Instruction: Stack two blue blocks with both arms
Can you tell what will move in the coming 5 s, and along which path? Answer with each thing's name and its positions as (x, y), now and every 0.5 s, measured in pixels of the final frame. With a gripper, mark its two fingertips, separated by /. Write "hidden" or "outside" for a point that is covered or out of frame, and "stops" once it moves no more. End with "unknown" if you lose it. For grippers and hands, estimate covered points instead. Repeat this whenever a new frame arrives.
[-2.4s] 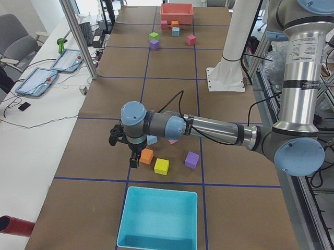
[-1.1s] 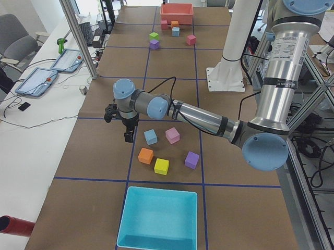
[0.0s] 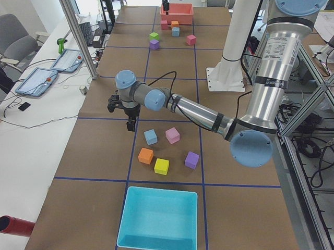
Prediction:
robot's right gripper: (167, 15)/(165, 11) (168, 21)/(166, 16) (170, 23)/(170, 19) (170, 29)/(171, 24) (173, 28)/(174, 23) (173, 31)/(174, 26) stops

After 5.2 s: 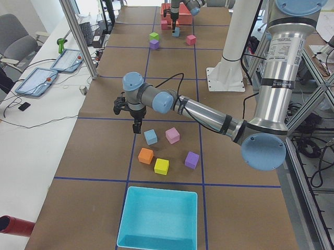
light blue block: (176, 32) (176, 32) (175, 33) (174, 34) (171, 35) (169, 36) (167, 43) (166, 53) (166, 61) (168, 65) (171, 68)
robot's left gripper: (139, 133)/(142, 119) (139, 133)/(142, 119) (139, 133)/(142, 119) (139, 133)/(142, 119) (139, 132)/(142, 118) (140, 133)/(143, 119) (141, 135)/(144, 121) (141, 136)/(144, 121) (142, 137)/(145, 123) stops
robot's right gripper: (174, 33)/(174, 28) (174, 34)/(174, 29) (174, 34)/(175, 30) (174, 34)/(174, 31) (170, 33)/(171, 30) (166, 37)/(166, 33) (166, 46)/(166, 42) (166, 56)/(165, 51) (165, 64)/(164, 60) (168, 69)/(168, 65) (171, 72)/(171, 67)

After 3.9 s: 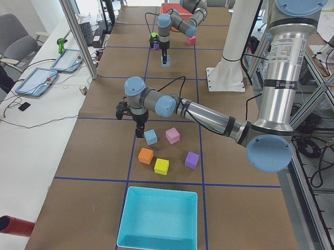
light blue block: (165, 61) (168, 64) (170, 68) (171, 70) (171, 72) (170, 73) (170, 74) stops
robot's right gripper: (164, 64)/(164, 59) (168, 69)/(167, 65) (171, 72)/(171, 67) (170, 73)/(170, 69) (168, 76)/(169, 71) (168, 76)/(169, 71) (168, 76)/(169, 72) (169, 77)/(169, 72) (169, 77)/(169, 71) (168, 75)/(168, 68) (163, 60)/(164, 53)

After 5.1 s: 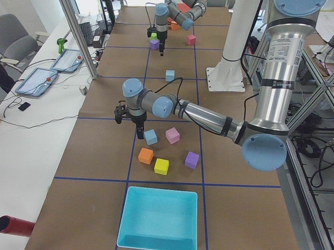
light blue block: (151, 137) (151, 137) (151, 137) (151, 137) (151, 137) (151, 137) (151, 137) (151, 137) (151, 136) (150, 133) (150, 130)
robot's left gripper: (142, 138)/(142, 124) (140, 138)/(138, 125) (141, 138)/(138, 126) (144, 138)/(141, 126) (149, 140)/(147, 128) (152, 140)/(149, 128) (153, 141)/(150, 129) (153, 142)/(150, 131) (152, 144)/(150, 134) (151, 142)/(150, 133) (151, 136)/(149, 128)
robot's right gripper: (162, 57)/(163, 50) (158, 41)/(158, 34) (156, 33)/(156, 27) stops

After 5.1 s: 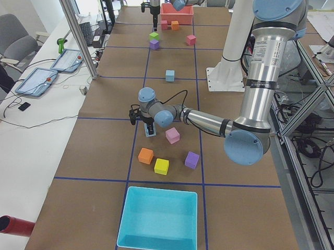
light blue block: (150, 130) (156, 101) (161, 83) (165, 72) (165, 69) (165, 69) (166, 68) (167, 69) stops
robot's left gripper: (151, 134)/(149, 126) (155, 104)/(155, 97) (164, 83)/(163, 77) (165, 74)/(165, 69) (165, 72)/(165, 67) (165, 72)/(165, 67) (166, 72)/(166, 66) stops

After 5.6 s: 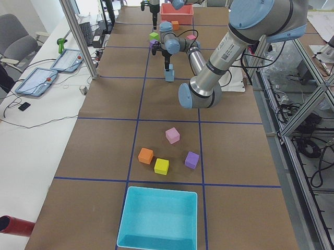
robot's left gripper: (167, 71)/(168, 63) (166, 70)/(167, 61) (156, 78)/(158, 68) (140, 91)/(146, 81) (127, 109)/(135, 98) (122, 130)/(130, 117) (123, 154)/(132, 138) (124, 162)/(133, 145) (124, 164)/(132, 147) (125, 167)/(133, 150) (127, 168)/(134, 151)
robot's right gripper: (155, 30)/(155, 24) (154, 27)/(154, 21) (152, 16)/(151, 11) (155, 10)/(154, 5) (158, 5)/outside (160, 8)/(160, 3) (160, 7)/(159, 2) (160, 4)/(159, 0) stops

